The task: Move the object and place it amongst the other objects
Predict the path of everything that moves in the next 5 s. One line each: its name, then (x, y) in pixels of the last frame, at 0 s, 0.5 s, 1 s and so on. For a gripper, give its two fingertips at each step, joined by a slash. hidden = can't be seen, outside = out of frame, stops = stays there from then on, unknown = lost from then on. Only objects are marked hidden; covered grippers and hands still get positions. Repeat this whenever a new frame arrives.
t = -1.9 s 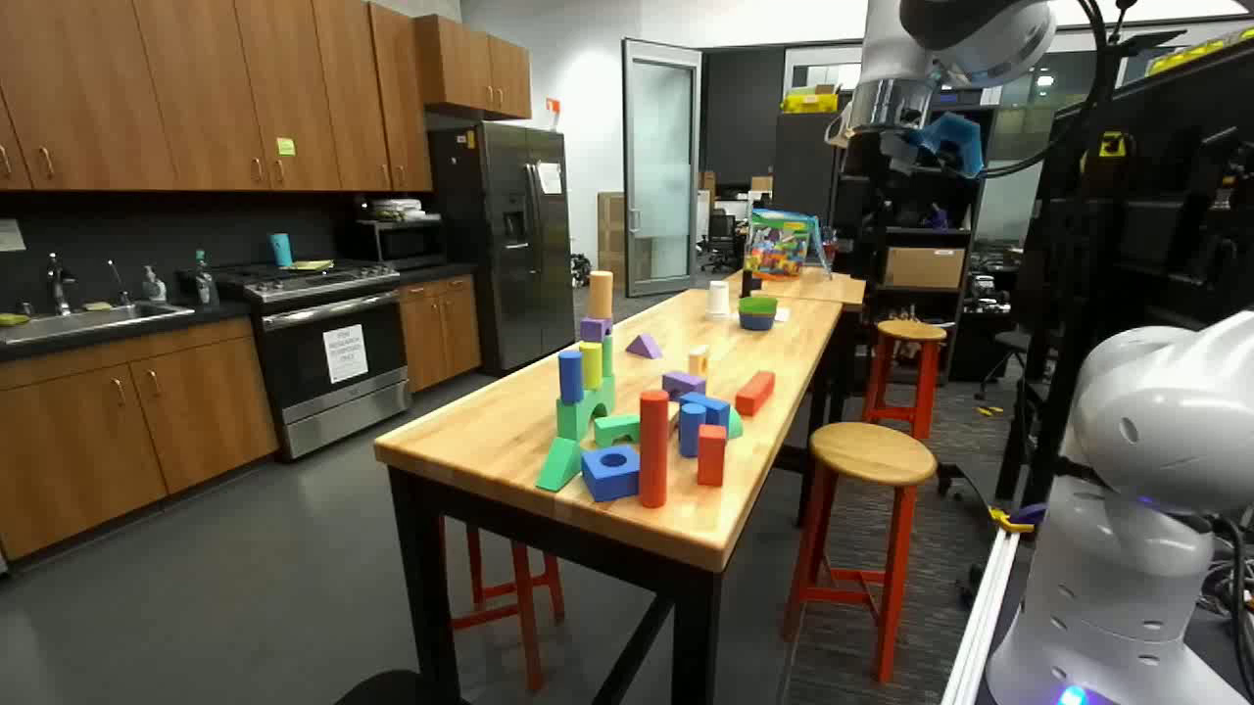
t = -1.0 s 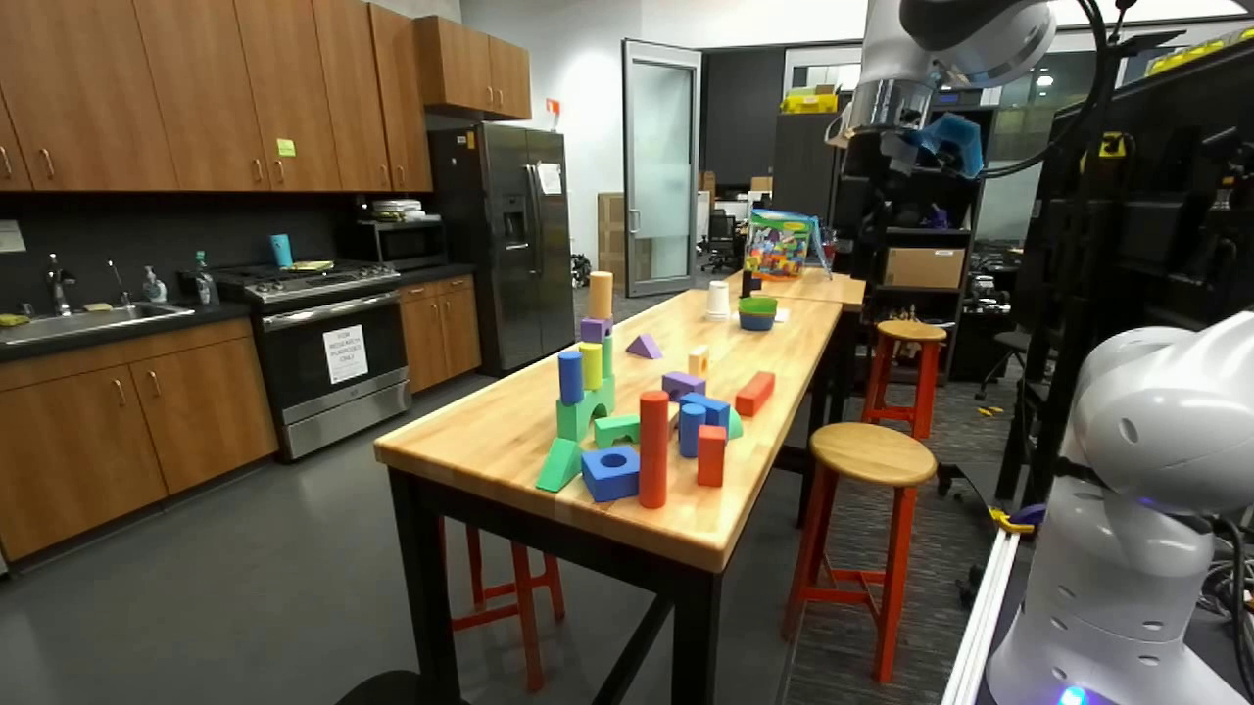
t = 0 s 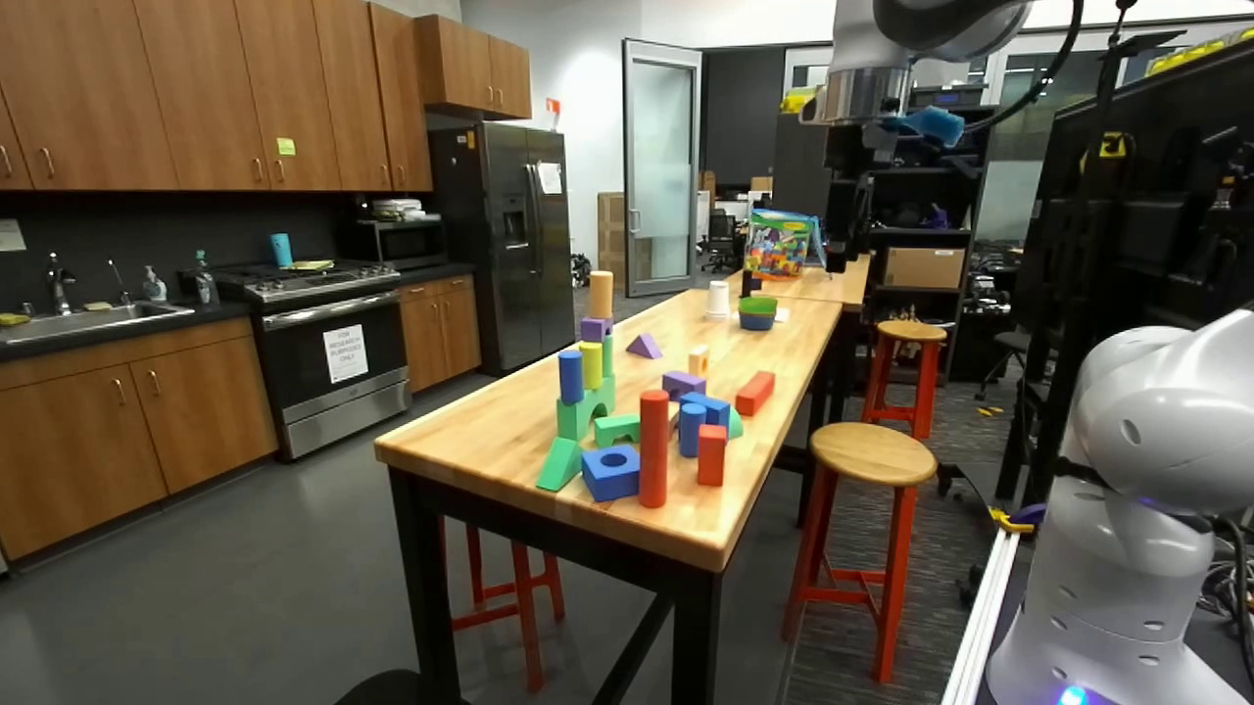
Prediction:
gripper: (845, 266)/(833, 277) (814, 231)/(809, 250) (811, 239)/(807, 257) (742, 215)/(731, 236) (691, 184)/(664, 197) (675, 217)/(646, 230) (676, 219)/(647, 232) (654, 247)/(624, 255) (619, 244)/(585, 244) (619, 238)/(587, 241) (621, 218)/(592, 226)

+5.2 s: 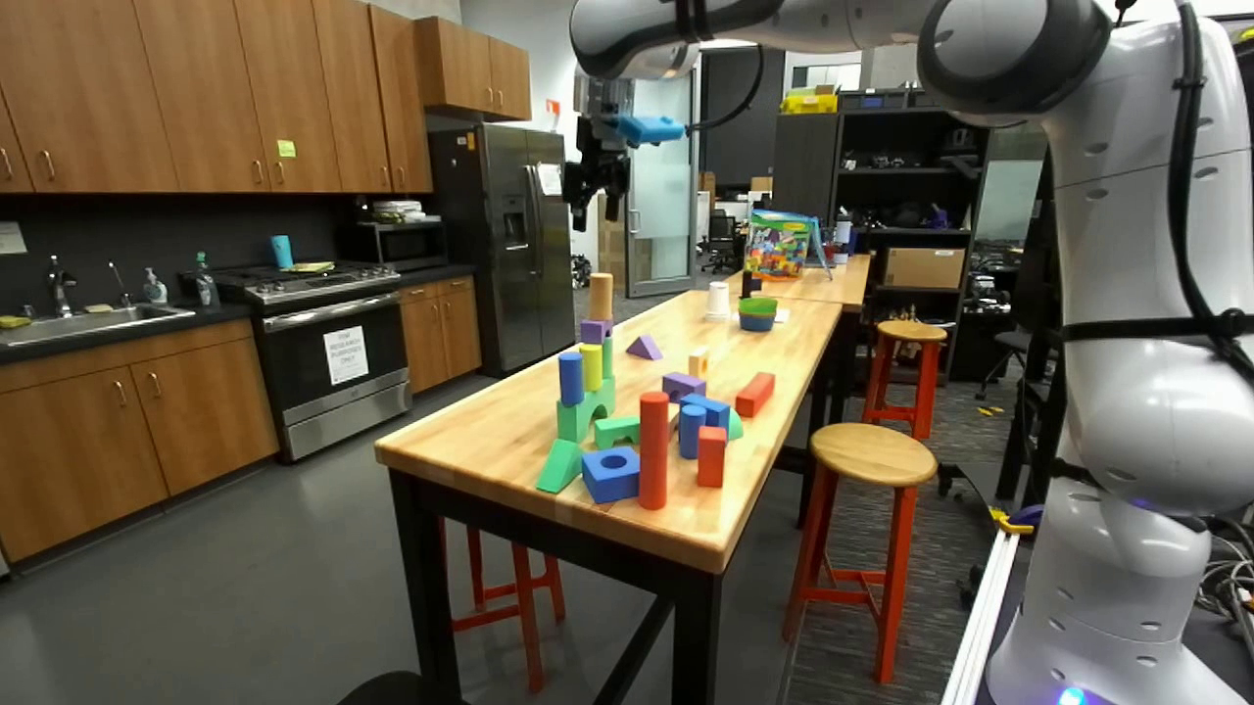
gripper: (612, 221)/(582, 230) (601, 240)/(572, 250) (610, 238)/(579, 245) (611, 243)/(581, 250) (611, 246)/(581, 253) (615, 259)/(585, 267) (616, 270)/(586, 277) (619, 275)/(589, 282) (616, 277)/(588, 285) stops

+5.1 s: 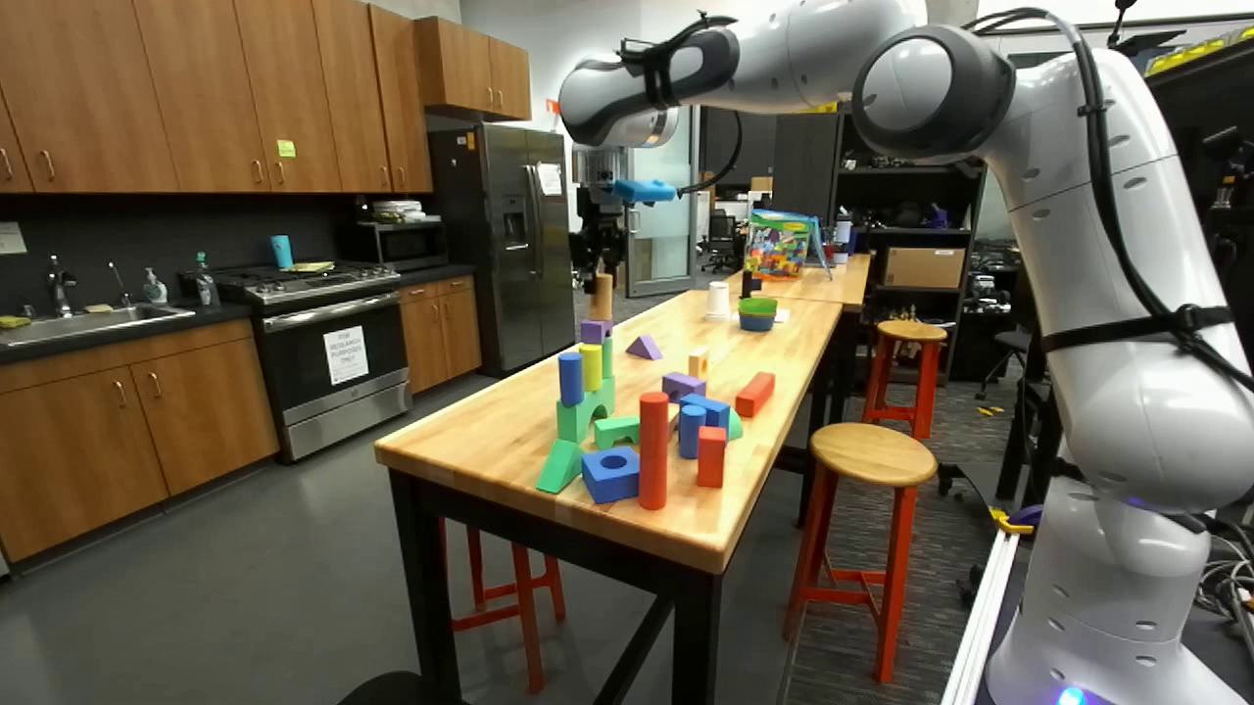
tan cylinder block: (600, 298) (598, 293) (605, 275) (624, 238) (658, 257) (673, 289) (675, 310) (658, 313) (648, 309) stops
gripper: (611, 288)/(592, 293) (608, 290)/(595, 294) (601, 260)/(589, 263) (621, 214)/(610, 215) (666, 250)/(655, 252) (681, 293)/(670, 294) (682, 307)/(671, 309) (662, 309)/(650, 311) stops

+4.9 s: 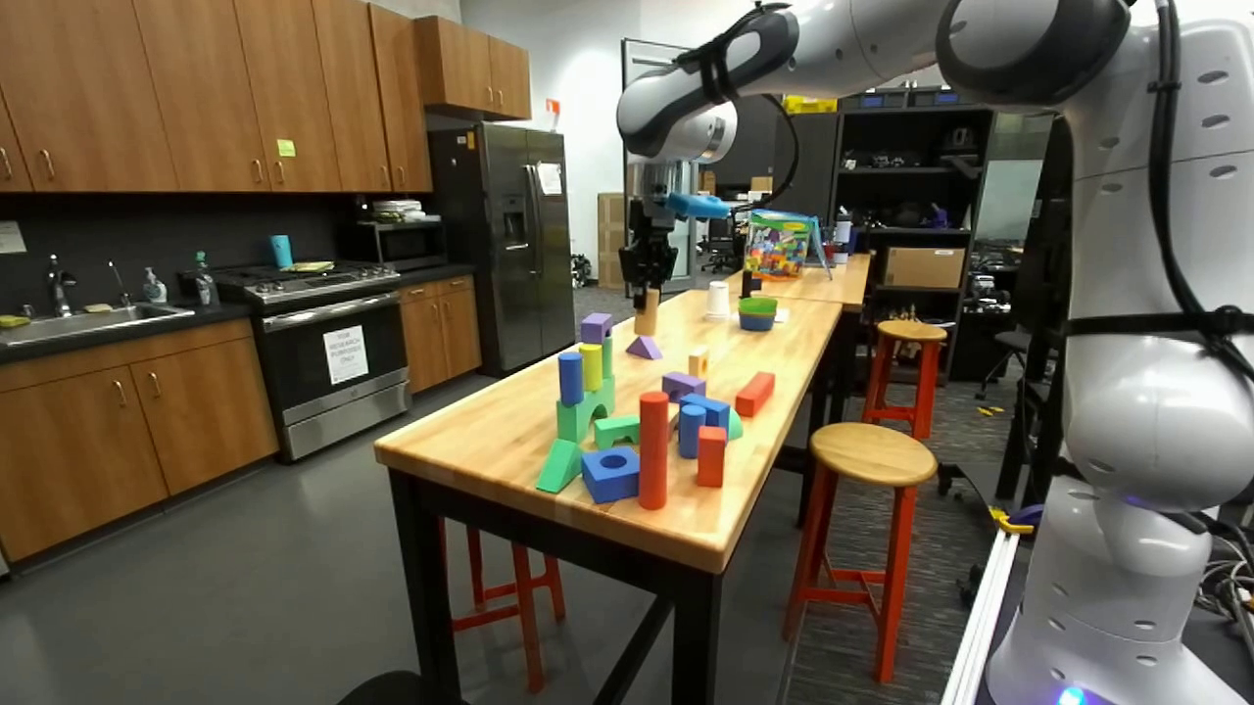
tan cylinder block: (647, 311) (652, 329) (657, 347) (662, 364) (657, 368) (645, 373) (649, 376) (655, 381) stops
gripper: (653, 307)/(640, 310) (657, 330)/(645, 333) (655, 346)/(643, 349) (668, 358)/(656, 363) (666, 361)/(654, 367) (647, 366)/(635, 372) (654, 368)/(643, 376) (662, 373)/(651, 382) stops

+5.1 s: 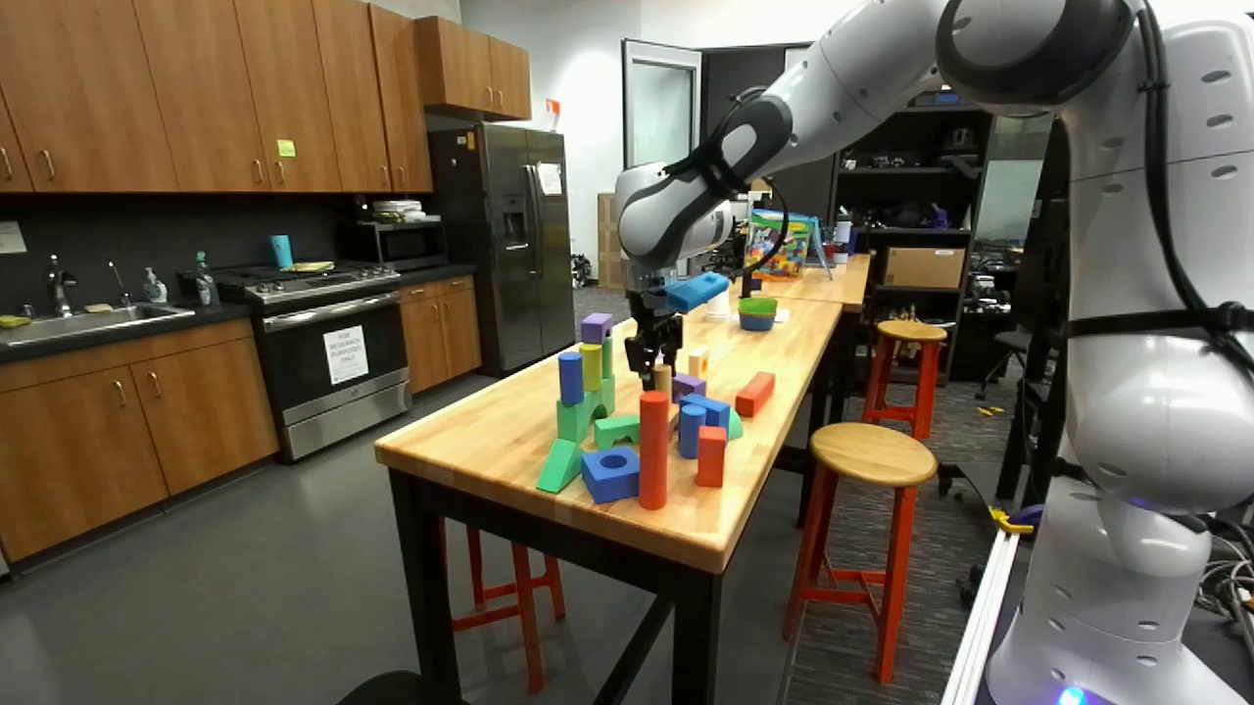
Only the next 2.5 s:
gripper: (669, 378)/(650, 392) (669, 378)/(650, 392) (672, 371)/(646, 391) (670, 369)/(644, 389) (678, 326)/(654, 347) (697, 298)/(676, 318)

